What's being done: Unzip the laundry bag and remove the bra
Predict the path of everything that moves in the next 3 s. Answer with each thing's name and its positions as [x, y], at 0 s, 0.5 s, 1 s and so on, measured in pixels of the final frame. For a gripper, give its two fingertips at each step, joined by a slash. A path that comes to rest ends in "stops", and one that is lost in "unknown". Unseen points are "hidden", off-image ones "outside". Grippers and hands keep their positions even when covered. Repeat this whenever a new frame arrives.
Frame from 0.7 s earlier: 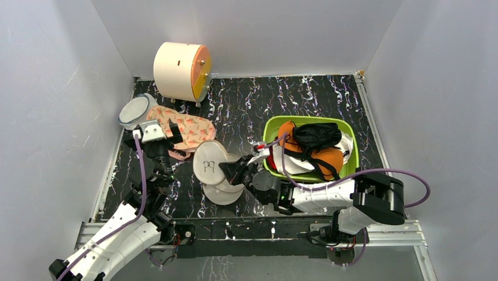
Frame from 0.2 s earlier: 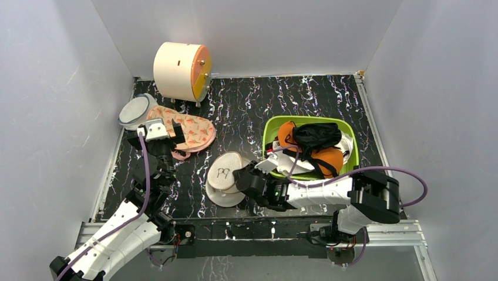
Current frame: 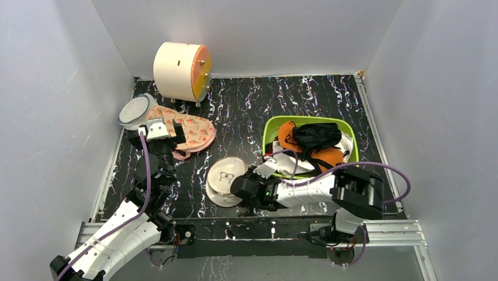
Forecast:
robot's left gripper: [145, 124]/[173, 119] [147, 124]/[175, 120] [150, 124]/[178, 120] [155, 123]/[182, 120] [157, 122]/[184, 119] [154, 112]/[178, 108] [127, 82]/[157, 80]
robot's right gripper: [240, 179]/[240, 179] [239, 181]/[241, 182] [233, 171]/[248, 173] [224, 154]/[247, 150] [274, 97]/[296, 96] [313, 98]/[339, 99] [329, 97]/[357, 97]

